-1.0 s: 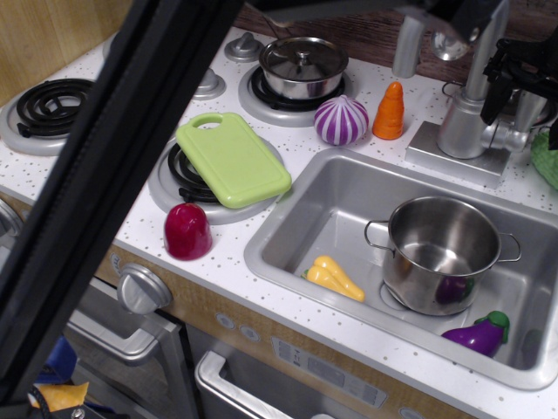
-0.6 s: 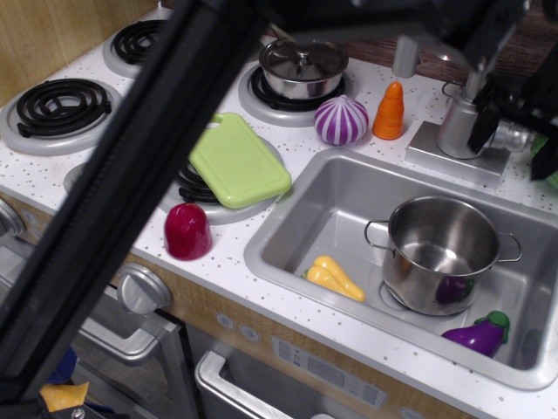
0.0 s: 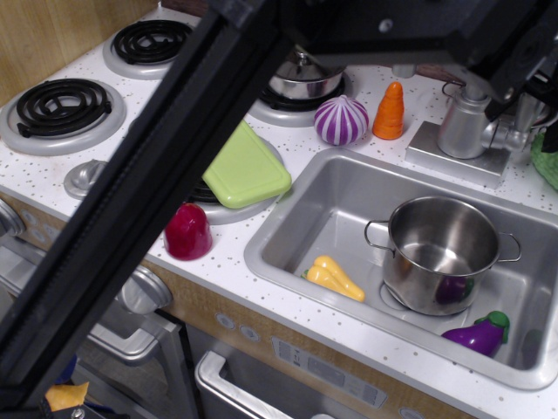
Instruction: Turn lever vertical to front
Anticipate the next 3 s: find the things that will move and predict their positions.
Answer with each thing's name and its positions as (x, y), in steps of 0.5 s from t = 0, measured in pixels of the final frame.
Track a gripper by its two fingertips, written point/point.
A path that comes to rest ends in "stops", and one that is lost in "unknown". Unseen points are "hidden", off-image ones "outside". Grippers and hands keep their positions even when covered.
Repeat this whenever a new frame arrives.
silver faucet lever: (523, 121) (523, 121) (525, 117) (524, 120) (518, 134) (515, 142) (514, 146)
black robot gripper: (489, 120)/(547, 152) (493, 112)/(551, 142) (506, 100)/(554, 122) (513, 111)/(546, 124) (502, 132)/(537, 141) (496, 148)/(532, 156) (493, 154)/(531, 161)

